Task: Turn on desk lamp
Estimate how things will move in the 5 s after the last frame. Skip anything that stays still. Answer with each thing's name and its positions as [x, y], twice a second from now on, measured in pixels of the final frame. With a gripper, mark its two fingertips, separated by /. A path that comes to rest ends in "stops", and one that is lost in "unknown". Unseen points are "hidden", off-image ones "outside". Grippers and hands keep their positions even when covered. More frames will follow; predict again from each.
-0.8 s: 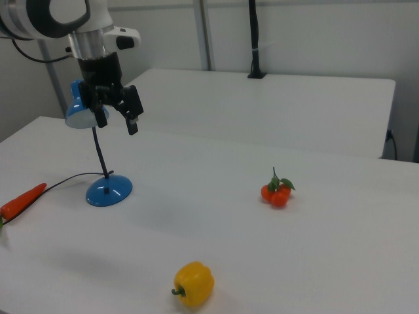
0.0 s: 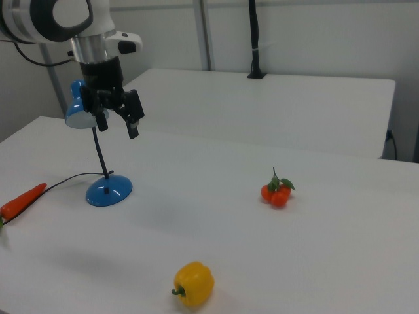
gripper: [134, 136]/[106, 130] [128, 140]/[114, 136] [122, 140]/[122, 139] [121, 149]/[121, 149] [108, 174]/[107, 174] [103, 186]/[103, 186] [107, 190]/[107, 190] [104, 190]/[104, 190] [104, 189]/[104, 189] [105, 188]/[105, 188] [106, 184]/[106, 184]

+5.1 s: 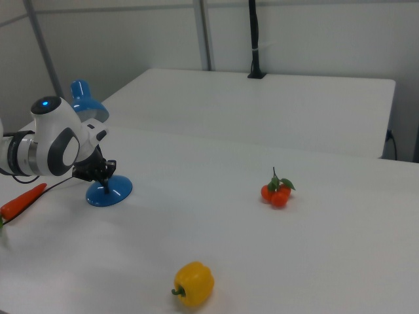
gripper: [106, 184]/[106, 184] [107, 184]/[107, 184] [107, 184]/[107, 184] [106, 185]/[106, 185] [106, 186]/[106, 186] [106, 186]/[106, 186] [106, 186]/[106, 187] [106, 187]/[106, 187] [106, 187]/[106, 187] [109, 192]/[108, 192] [128, 195]/[127, 195]

